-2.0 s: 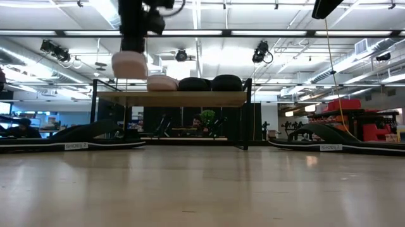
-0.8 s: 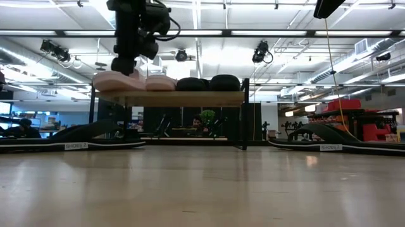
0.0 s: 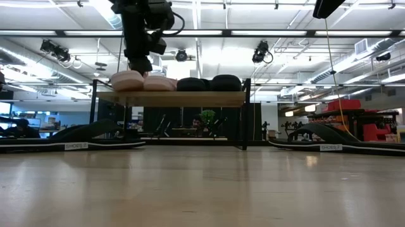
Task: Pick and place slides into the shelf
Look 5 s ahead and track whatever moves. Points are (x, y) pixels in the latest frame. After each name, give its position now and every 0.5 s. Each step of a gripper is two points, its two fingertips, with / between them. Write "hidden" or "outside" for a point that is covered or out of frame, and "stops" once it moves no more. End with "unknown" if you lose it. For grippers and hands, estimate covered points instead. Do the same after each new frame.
pink slide: (129, 81) (128, 81) (128, 81) (126, 94) (124, 106) (122, 114) stops
robot's left gripper: (141, 76)/(142, 81) (134, 78)/(136, 83) (130, 71)/(132, 76) (128, 74)/(132, 74) (111, 62)/(113, 62) (121, 70)/(125, 72) (125, 73)/(127, 78) (121, 87)/(123, 95) (122, 90)/(123, 95) (121, 90)/(121, 90) (105, 86)/(106, 87)
robot's right gripper: (322, 18)/(318, 18) (321, 18)/(317, 18) (319, 17)/(315, 17) (306, 14)/(303, 14) (306, 13)/(302, 13) (311, 9)/(308, 10) (312, 8)/(309, 9) stops

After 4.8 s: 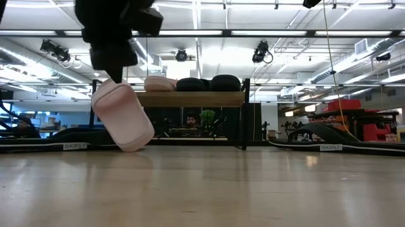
pink slide: (123, 115) (123, 115) (123, 115) (121, 116) (120, 92) (129, 67) (143, 53) (153, 44) (139, 61) (127, 72) (127, 71)
robot's left gripper: (118, 82)/(118, 82) (88, 93)/(92, 100) (90, 97)/(99, 113) (94, 101)/(100, 110) (107, 94)/(107, 95) (155, 41)/(155, 41) (164, 24)/(164, 25) (146, 44)/(146, 44) (131, 64)/(131, 64) (122, 68)/(122, 68) (121, 68)/(121, 68)
robot's right gripper: (310, 6)/(307, 7) (310, 6)/(307, 7) (311, 4)/(307, 6) (311, 4)/(307, 6) (310, 3)/(307, 5) outside/(313, 0) outside stops

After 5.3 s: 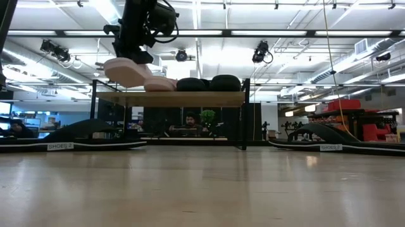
pink slide: (128, 73) (125, 77) (121, 82) stops
black slide with white stripe: (67, 139) (67, 139) (67, 139) (67, 139) (67, 139) (67, 139) (67, 139) (67, 139) (67, 139) (67, 139) (84, 140)
robot's left gripper: (123, 70)/(123, 70) (124, 79)/(125, 79) (121, 78)/(124, 83) (127, 77)/(131, 83) (128, 71)/(132, 73) (85, 39)/(85, 38) (38, 71)/(45, 77) (65, 115)/(71, 116) (80, 126)/(85, 126) (93, 125)/(98, 124) (140, 113)/(141, 113)
robot's right gripper: outside outside outside outside outside (366, 54)/(365, 51) (372, 81)/(371, 82) (362, 69)/(362, 72) (362, 69)/(361, 72) (361, 69)/(360, 71) (356, 67)/(356, 69)

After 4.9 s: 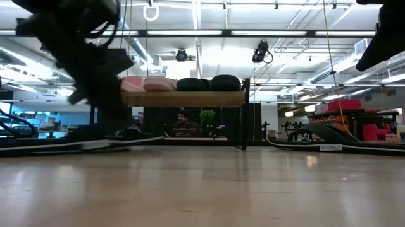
black slide with white stripe: (80, 140) (101, 140) (109, 140) (114, 140) (118, 139) (118, 139) (118, 139) (118, 139) (118, 139) (121, 139) (127, 140)
robot's left gripper: (128, 119)/(129, 118) (140, 122)/(146, 120) (148, 117)/(157, 111) (82, 111)/(80, 112) (55, 130)/(41, 137) (73, 127)/(64, 135) (76, 127)/(67, 134) (68, 126)/(58, 133) (70, 137)/(62, 147) (78, 142)/(74, 151) (143, 128)/(143, 128)

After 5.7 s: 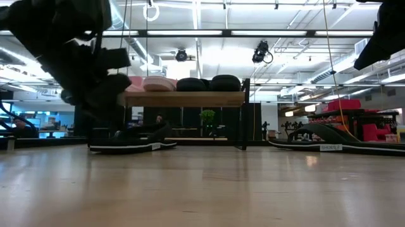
black slide with white stripe: (134, 140) (136, 140) (158, 139) (166, 139) stops
robot's left gripper: (125, 128)/(125, 128) (127, 141)/(127, 141) (152, 141)/(152, 141) (165, 137)/(165, 137) (177, 129)/(177, 129) (223, 39)/(223, 39) (226, 5)/(226, 4) (217, 0)/outside (198, 17)/(199, 16) outside outside
robot's right gripper: (356, 66)/(355, 68) (356, 66)/(355, 68) (352, 64)/(352, 66) (350, 63)/(350, 65) (357, 66)/(356, 68) (361, 83)/(361, 83) (355, 115)/(355, 115) (336, 125)/(338, 123) (323, 125)/(325, 123) (307, 123)/(310, 123) (320, 141)/(324, 139)

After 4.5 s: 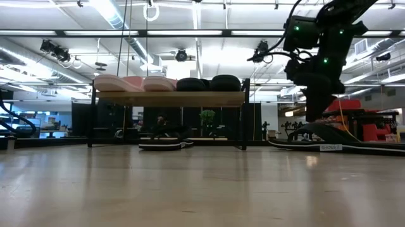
black slide with white stripe: (339, 142) (339, 143) (336, 143) (335, 143) (339, 115) (337, 73) (311, 63) (272, 111) (243, 133) (230, 136) (227, 140)
robot's right gripper: (307, 123)/(310, 123) (320, 141)/(324, 139) (311, 139)/(315, 139) (310, 136)/(313, 136) (316, 129)/(316, 129) (303, 36)/(303, 36) (282, 14)/(282, 14) (224, 73)/(225, 73) (213, 105)/(213, 105) (204, 107)/(209, 109) (203, 107)/(208, 109)

